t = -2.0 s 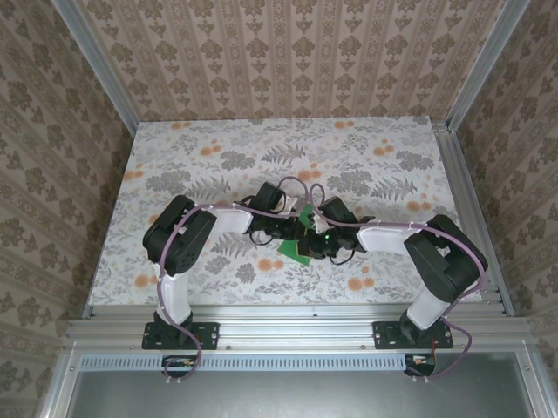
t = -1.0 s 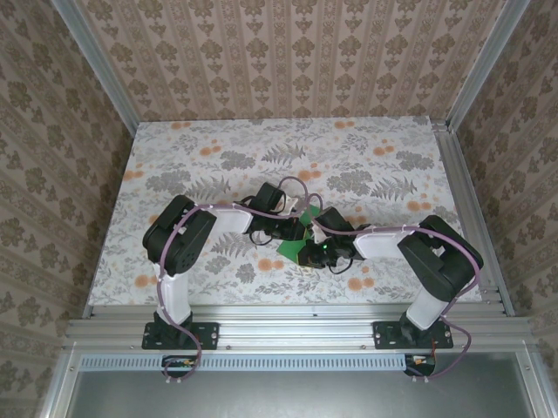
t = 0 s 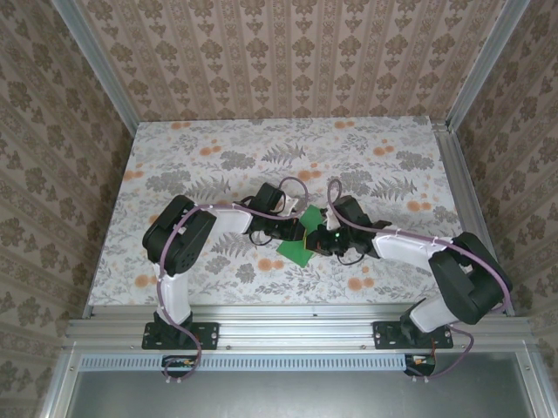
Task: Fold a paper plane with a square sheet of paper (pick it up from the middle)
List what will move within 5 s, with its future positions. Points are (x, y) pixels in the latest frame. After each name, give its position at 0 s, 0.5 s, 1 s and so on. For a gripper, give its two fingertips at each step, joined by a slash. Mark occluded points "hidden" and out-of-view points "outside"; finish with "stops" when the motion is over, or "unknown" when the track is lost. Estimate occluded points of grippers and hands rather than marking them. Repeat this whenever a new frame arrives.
robot's left gripper: (301, 237)/(303, 237) (301, 237)/(303, 237) (300, 236)/(302, 236) (296, 232)/(299, 232) (286, 218)/(289, 218) (284, 214)/(291, 214) (288, 236)/(296, 237) (288, 240)/(297, 240) (278, 237)/(291, 236) (282, 233)/(293, 227) (287, 227)/(296, 220)
robot's right gripper: (303, 248)/(305, 248) (304, 253)/(305, 253) (306, 252)/(307, 252) (305, 252)/(306, 253) (304, 253)/(306, 253) (304, 255)/(308, 256) (312, 242)/(319, 244) (307, 244)/(312, 247) (303, 246)/(304, 246) (299, 239)/(299, 239) (299, 235)/(300, 236)

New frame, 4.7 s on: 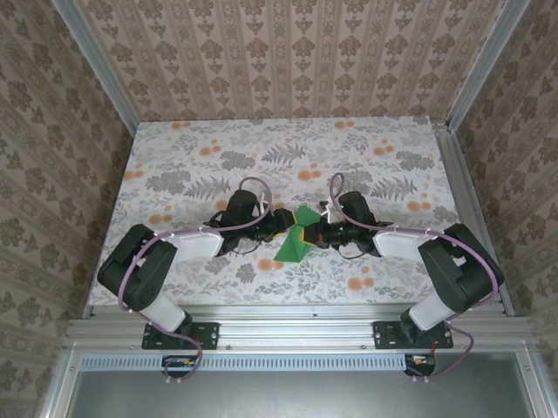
green paper sheet: (299, 233) (298, 232) (299, 231) (299, 230) (300, 230) (301, 229) (301, 227) (301, 225) (299, 225) (301, 227) (316, 229)
robot's left gripper: (285, 229)/(295, 221) (288, 227)/(297, 219) (293, 223)/(299, 216) (293, 223)/(298, 218) (294, 224)/(298, 219) (295, 224)/(296, 223) (294, 219)/(294, 219) (296, 215)/(296, 215) (292, 220)/(292, 220) (288, 223)/(290, 221) (277, 223)/(287, 215)
robot's right gripper: (299, 238)/(300, 238) (299, 233)/(299, 233) (300, 233)/(300, 234) (303, 236)/(303, 236) (305, 237)/(305, 237) (305, 238)/(306, 238) (308, 238)/(316, 247) (302, 233)/(308, 244) (302, 232)/(305, 239) (303, 234)/(304, 237) (315, 233)/(316, 234)

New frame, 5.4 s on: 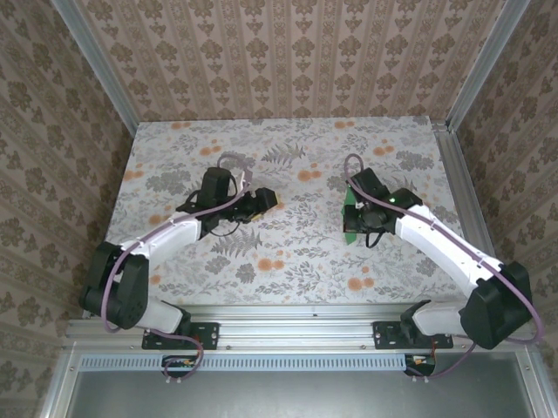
green paper sheet: (351, 217) (328, 229) (307, 235) (298, 234) (297, 233) (297, 233) (298, 233) (298, 232) (297, 231) stops
robot's left gripper: (265, 210)/(278, 201) (246, 209)/(259, 199) (240, 219)/(252, 209) (241, 224)/(253, 214) (279, 226)/(287, 224) (283, 240)/(286, 240) stops
robot's right gripper: (351, 224)/(352, 224) (325, 238)/(327, 237) (293, 252)/(299, 250) (283, 247)/(295, 245) (315, 247)/(328, 249) (311, 246)/(322, 251) (309, 248)/(320, 253) (304, 248)/(314, 253) (304, 246)/(308, 248) (301, 243)/(301, 243) (292, 232)/(292, 232)

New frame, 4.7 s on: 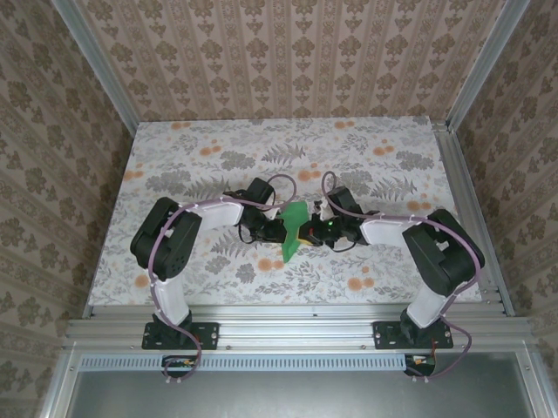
robot's left gripper: (281, 241)/(283, 241) (281, 242)/(283, 242) (279, 240)/(283, 240) (275, 227)/(279, 227) (277, 230)/(281, 230) (278, 231)/(281, 230) (278, 231)/(281, 230) (278, 231)/(282, 230) (278, 231)/(282, 230) (277, 229)/(281, 229) (273, 227)/(277, 226)
robot's right gripper: (296, 238)/(297, 238) (292, 233)/(292, 233) (293, 239)/(293, 240) (292, 239)/(293, 239) (291, 238)/(292, 239) (289, 237)/(289, 237) (288, 238)/(289, 238) (287, 238)/(288, 238) (285, 237)/(288, 238) (282, 234)/(289, 238) (280, 233)/(288, 237)

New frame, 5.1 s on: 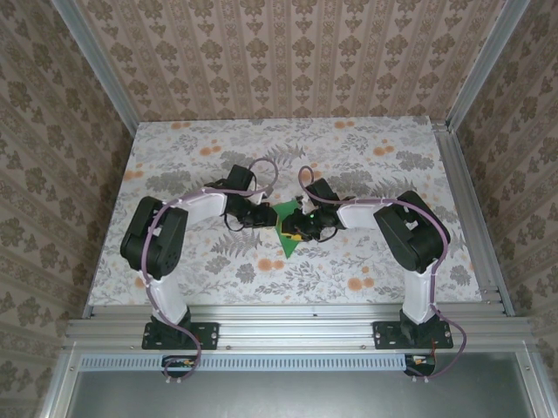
robot's left gripper: (273, 225)/(276, 224) (276, 227)/(279, 227) (280, 233)/(283, 232) stops
robot's right gripper: (281, 233)/(288, 237) (285, 237)/(286, 238) (286, 237)/(286, 238) (286, 237)/(286, 238) (285, 237)/(286, 238) (289, 240)/(289, 240) (293, 245)/(293, 245) (284, 244)/(285, 245) (286, 252)/(286, 252) (284, 253)/(284, 253) (280, 255)/(281, 255)

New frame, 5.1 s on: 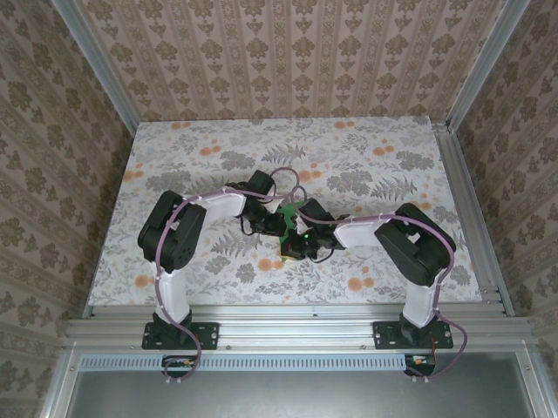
robot's right gripper: (281, 256)/(281, 256) (282, 267)/(283, 267) (298, 242)/(298, 243) (295, 238)/(296, 238) (302, 233)/(302, 233) (312, 227)/(313, 228) (305, 225)/(305, 226) (309, 225)/(310, 225) (317, 223)/(319, 224) (308, 224)/(313, 226) (306, 224)/(311, 226)

